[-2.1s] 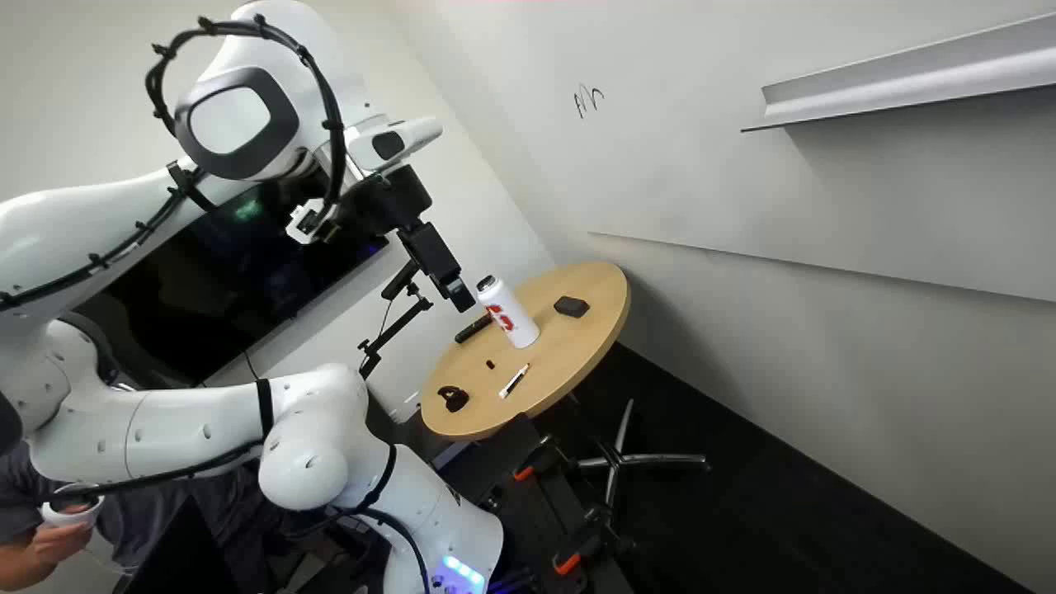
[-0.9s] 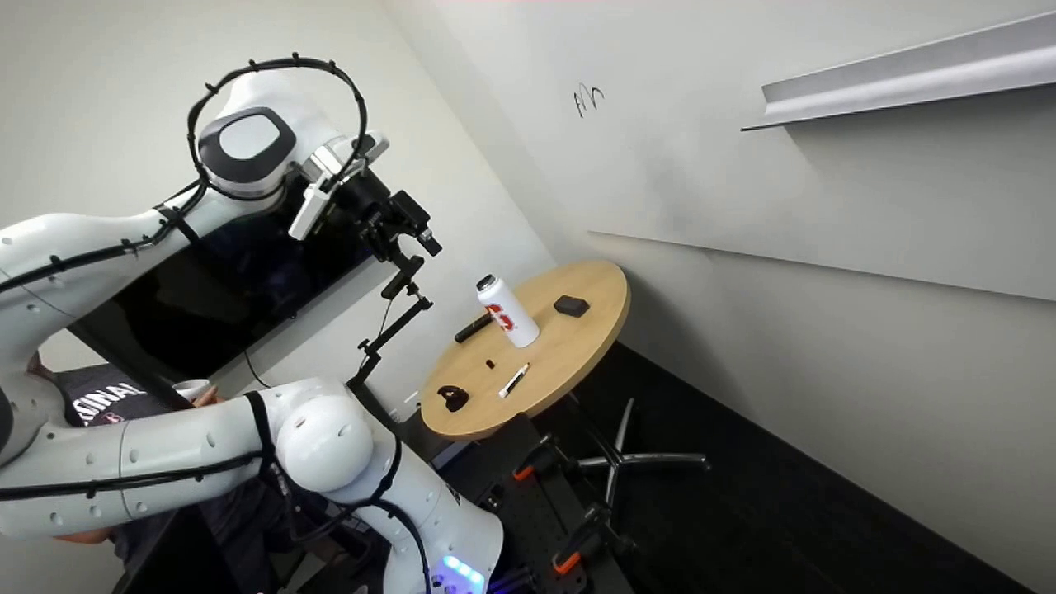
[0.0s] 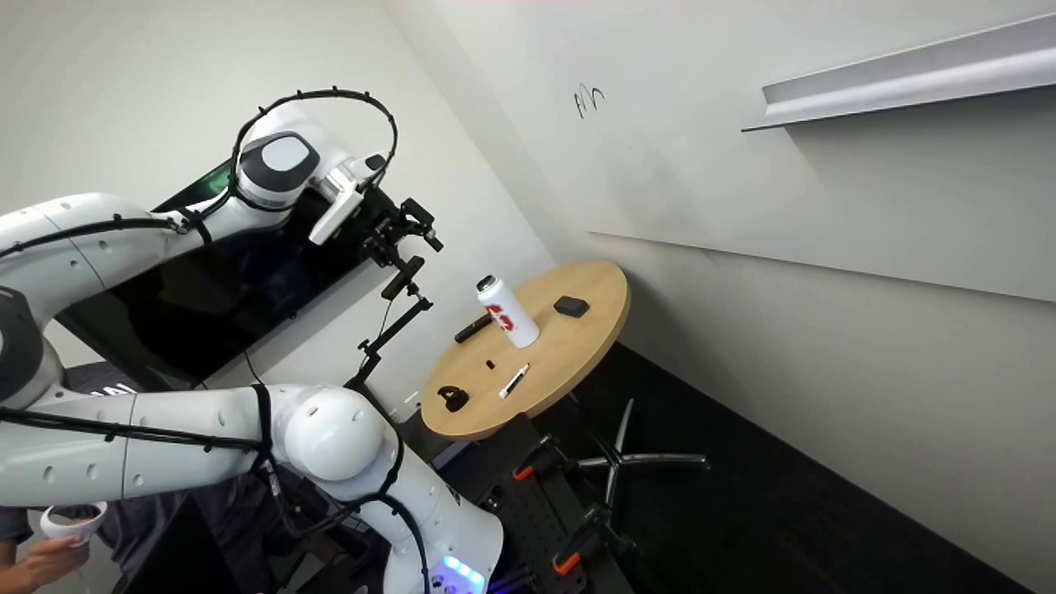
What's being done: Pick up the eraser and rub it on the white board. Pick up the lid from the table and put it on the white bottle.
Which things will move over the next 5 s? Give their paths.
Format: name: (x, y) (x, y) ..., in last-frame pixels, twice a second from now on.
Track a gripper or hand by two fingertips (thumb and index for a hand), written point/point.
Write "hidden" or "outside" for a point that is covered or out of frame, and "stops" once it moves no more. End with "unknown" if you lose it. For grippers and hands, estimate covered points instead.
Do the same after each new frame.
white VR controller: (71, 528) (170, 477) (89, 470) (96, 504) (177, 495) (111, 495) (47, 503) (90, 519) (111, 520) (127, 514) (135, 512)
human hand on the left: (59, 540)/(89, 546) (160, 485)/(190, 487) (91, 470)/(117, 464) (91, 512)/(116, 506) (170, 502)/(200, 490) (108, 499)/(138, 485) (39, 513)/(69, 497) (85, 528)/(112, 513) (106, 528)/(133, 513) (122, 521)/(148, 506) (130, 518)/(156, 504)
human hand on the right: outside outside outside outside outside (274, 493)/(297, 503) (244, 541)/(260, 543) stops
gripper: (441, 249)/(413, 273) (438, 249)/(414, 277) (475, 243)/(455, 272) (478, 241)/(458, 270) (526, 238)/(505, 266) (545, 260)/(525, 284) (545, 264)/(525, 287) (552, 279)/(532, 301) (569, 286)/(551, 308) stops

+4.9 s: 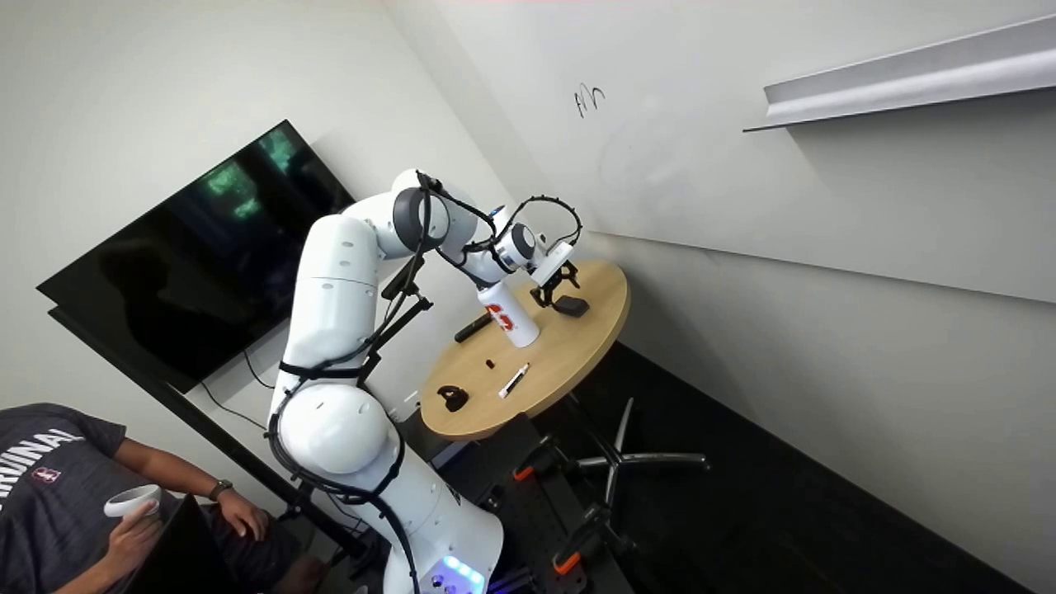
black whiteboard eraser: (571, 307) (571, 307) (573, 305) (576, 301) (575, 287) (571, 261) (572, 250) (581, 208) (582, 184) (582, 160) (582, 128)
white VR controller: (134, 511) (140, 514) (138, 514) (125, 514) (31, 521) hidden (43, 503) hidden hidden (19, 466) (7, 454)
human hand on the left: (129, 518)/(155, 503) (136, 521)/(162, 507) (133, 521)/(160, 508) (117, 521)/(145, 508) (10, 533)/(40, 523) outside (33, 513)/(66, 498) outside outside (3, 471)/(23, 478) (0, 463)/(17, 471)
human hand on the right: (243, 535)/(259, 538) (243, 533)/(259, 537) (243, 533)/(259, 536) (243, 533)/(259, 536) (242, 533)/(259, 536) (241, 533)/(259, 536) (243, 533)/(262, 536) (252, 525)/(270, 529) (256, 518)/(273, 523) (262, 510)/(277, 517) (278, 488)/(295, 495)
gripper: (576, 288)/(558, 309) (581, 289)/(562, 310) (584, 292)/(566, 311) (584, 298)/(573, 310) (585, 283)/(573, 295) (582, 256)/(570, 271) (584, 254)/(571, 268) (592, 196)/(579, 209) (591, 156)/(579, 169) (591, 159)/(579, 171) (592, 133)/(582, 141)

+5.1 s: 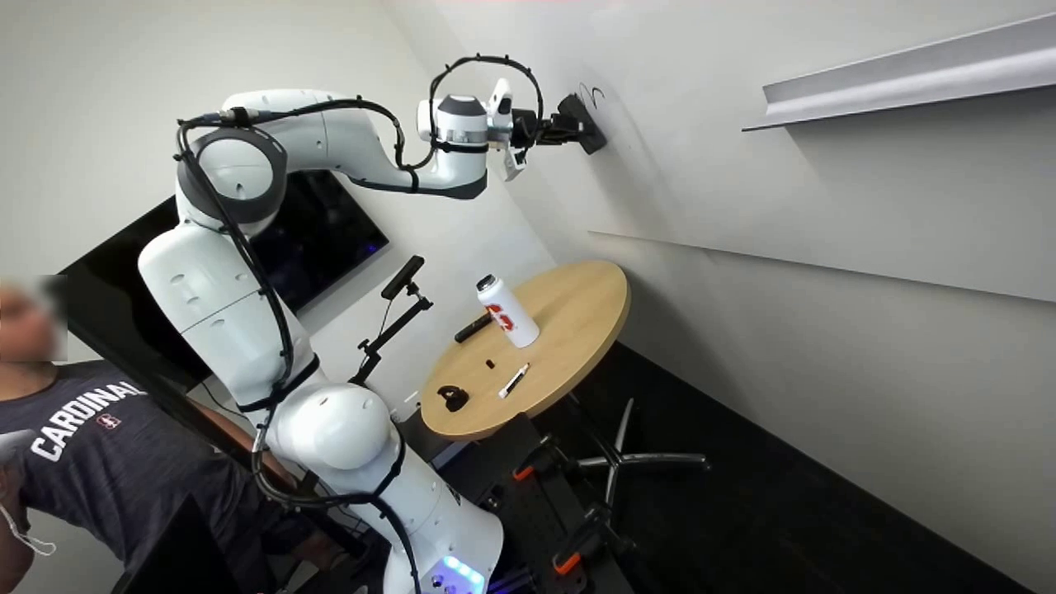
black whiteboard eraser: (582, 124) (581, 118) (584, 113) (588, 97) (599, 57) (600, 59) (580, 93) (556, 132) (578, 108) (601, 84) (592, 104)
white VR controller: (5, 452) (61, 428) (62, 440) (44, 460) (40, 468) (57, 458) (70, 444) (76, 434) (57, 457) (38, 480) (44, 460)
human hand on the left: (0, 462)/(16, 470) (48, 432)/(79, 425) (44, 444)/(73, 436) (22, 467)/(51, 458) (24, 476)/(55, 466) (46, 466)/(77, 453) (59, 450)/(89, 437) (61, 437)/(91, 426) (37, 462)/(67, 452) (13, 487)/(43, 478) (29, 466)/(60, 455)
gripper: (591, 131)/(582, 138) (590, 129)/(582, 135) (593, 119)/(586, 123) (595, 117)/(587, 119) (610, 62)/(604, 65) (614, 65)/(607, 71) (592, 103)/(581, 109) (564, 137)/(553, 144) (591, 100)/(581, 107) (612, 92)/(606, 97) (613, 101)/(604, 106)

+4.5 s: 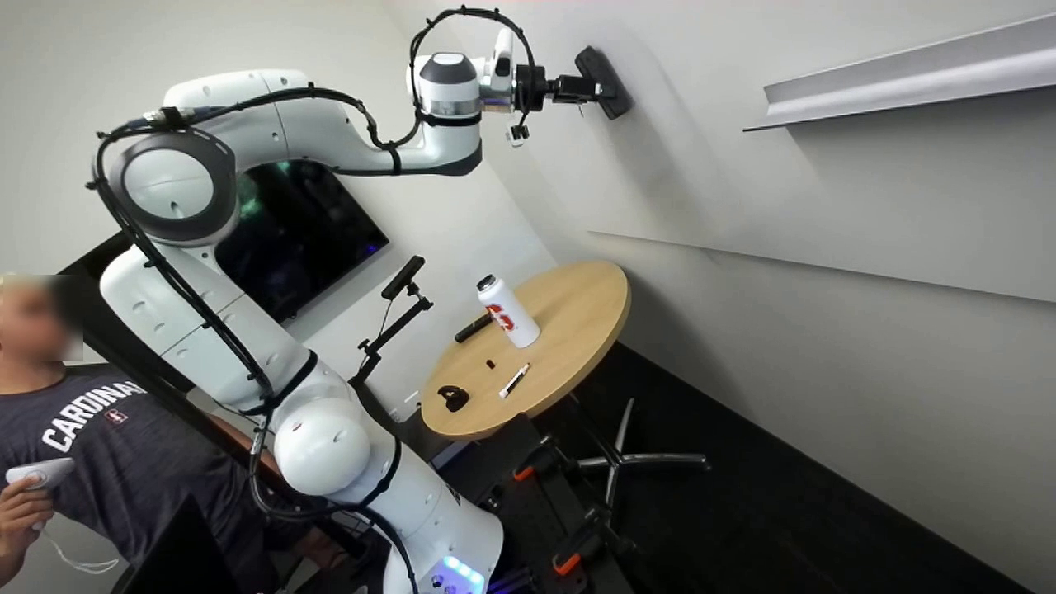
black whiteboard eraser: (602, 83) (591, 105) (577, 132) (554, 166) (533, 193) (528, 238) (530, 289) (535, 295) (549, 322) (555, 338) (556, 342)
white VR controller: (36, 482) (45, 458) (39, 436) (7, 440) (27, 470) (90, 466) (78, 477) (146, 494) (153, 508) (118, 499) (36, 502)
human hand on the left: (12, 488)/(41, 480) (31, 465)/(61, 454) (33, 442)/(62, 431) (3, 431)/(28, 422) outside (76, 470)/(106, 472) (61, 483)/(91, 482) (128, 501)/(151, 506) (135, 513)/(160, 520) (97, 504)/(123, 507) (17, 509)/(33, 513)
gripper: (614, 91)/(608, 96) (611, 102)/(602, 108) (591, 143)/(579, 149) (559, 177)/(547, 186) (546, 189)/(533, 198) (536, 248)/(522, 256) (539, 295)/(524, 301) (546, 301)/(531, 306) (559, 327)/(544, 330) (556, 343)/(539, 346) (548, 332)/(524, 337)

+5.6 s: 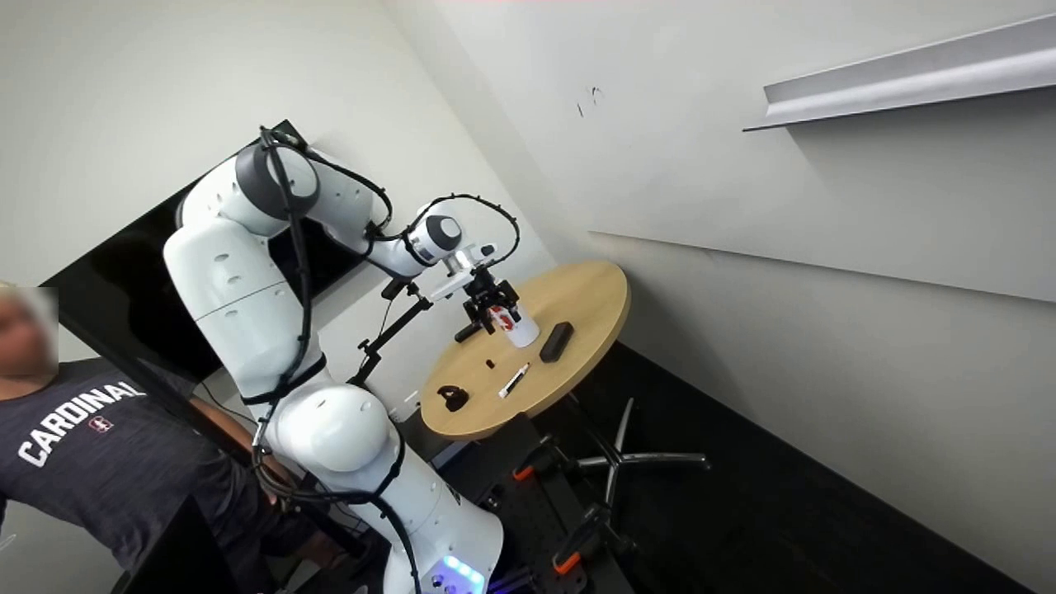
black bottle lid: (452, 398) (452, 398) (452, 398) (452, 398) (452, 398) (452, 398) (452, 398) (452, 398) (452, 398) (448, 384) (443, 368)
white VR controller: hidden hidden hidden hidden (10, 487) (11, 482) (33, 479) (41, 480) (43, 480) (25, 452) (4, 419)
human hand on the left: outside outside outside outside (0, 498)/(12, 502) (4, 493)/(28, 489) (21, 487)/(53, 480) (29, 487)/(61, 479) (31, 487)/(63, 479) outside outside
gripper: (519, 321)/(495, 332) (475, 330)/(449, 349) (474, 332)/(449, 354) (455, 354)/(434, 380) (455, 356)/(436, 382) (440, 358)/(424, 384) (442, 371)/(426, 396) (451, 374)/(435, 398) (454, 379)/(444, 396) (453, 386)/(450, 391) (442, 364)/(439, 369)

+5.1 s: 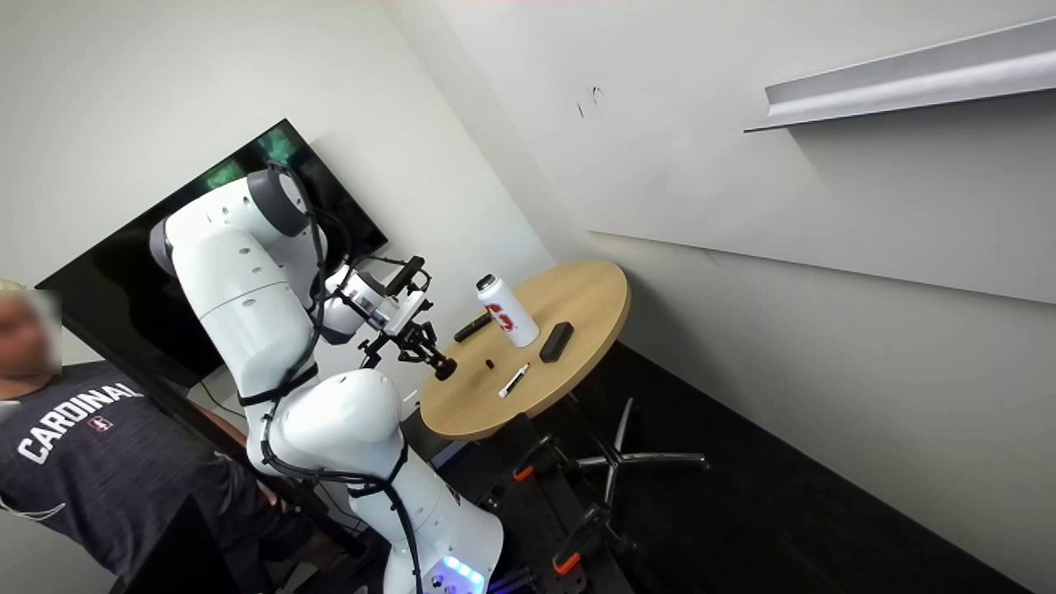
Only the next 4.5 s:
black bottle lid: (442, 366) (434, 356) (424, 343) (409, 316) (426, 283) (437, 278) (449, 272) (460, 270) (471, 269) (478, 273)
white VR controller: (2, 414) (15, 465) (33, 505) (89, 474) (158, 462) (146, 463) (134, 464) (143, 471) (150, 477) (152, 479)
human hand on the left: outside outside (20, 524)/(55, 523) (70, 484)/(108, 490) (144, 472)/(180, 474) (136, 473)/(168, 467) (129, 474)/(157, 460) (136, 481)/(165, 468) (142, 489)/(172, 476) (144, 490)/(173, 479)
gripper: (440, 358)/(437, 363) (425, 338)/(422, 344) (424, 336)/(421, 342) (403, 310)/(399, 315) (428, 273)/(424, 277) (433, 273)/(429, 278) (448, 263)/(444, 268) (460, 262)/(456, 267) (471, 261)/(467, 266) (476, 264)/(472, 268)

